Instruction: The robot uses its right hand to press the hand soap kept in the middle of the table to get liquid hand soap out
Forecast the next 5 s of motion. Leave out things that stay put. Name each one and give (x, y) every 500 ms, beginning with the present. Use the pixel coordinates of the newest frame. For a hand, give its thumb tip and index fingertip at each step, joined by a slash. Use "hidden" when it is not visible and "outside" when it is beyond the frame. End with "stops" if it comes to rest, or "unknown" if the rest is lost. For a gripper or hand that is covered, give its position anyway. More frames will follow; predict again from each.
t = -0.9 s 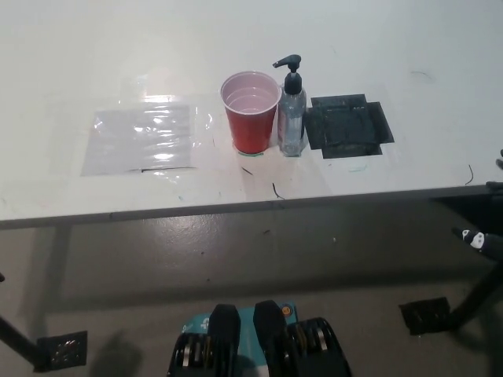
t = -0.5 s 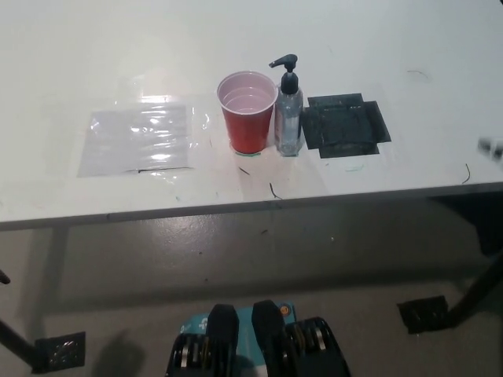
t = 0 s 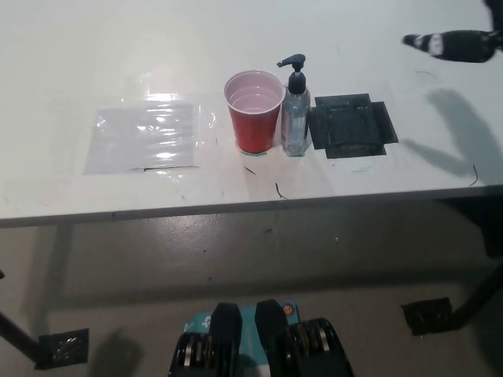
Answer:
right robot hand: (403, 40)/(444, 0) (352, 73)/(356, 0) (314, 106)/(290, 13) (294, 131)/(258, 41) (282, 119)/(237, 29) (290, 141)/(253, 57) (283, 143)/(249, 59) (293, 143)/(252, 65) (313, 140)/(265, 68) (309, 141)/(265, 68) (301, 144)/(261, 67)
left robot hand: (3, 276)/(0, 221) (5, 279)/(0, 224) (5, 282)/(0, 227) (4, 285)/(0, 230) (4, 287)/(0, 232) (7, 280)/(0, 225) (7, 270)/(0, 215) (6, 262)/(0, 207) (4, 254)/(0, 199) (4, 246)/(0, 191) (5, 240)/(0, 185)

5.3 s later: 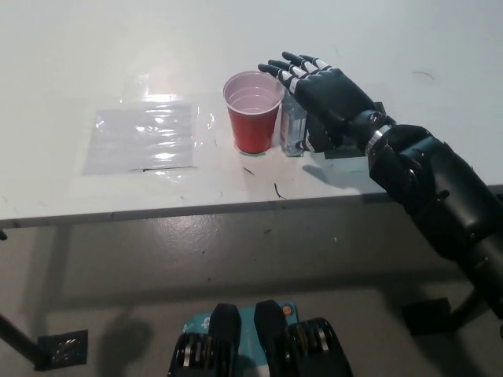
right robot hand: (296, 145)/(259, 67) (293, 146)/(258, 66) (288, 147)/(257, 67) (287, 149)/(257, 68) (289, 150)/(258, 69) (296, 134)/(258, 52) (289, 90)/(246, 15) (292, 40)/(268, 0) (350, 34)/(347, 0) (400, 121)/(408, 34) (423, 188)/(442, 86)
left robot hand: (5, 237)/(0, 182) (6, 234)/(0, 179) (6, 233)/(0, 178) (7, 236)/(0, 181) (8, 249)/(0, 194) (8, 265)/(0, 210) (8, 276)/(0, 221) (7, 282)/(0, 227) (5, 285)/(0, 230) stops

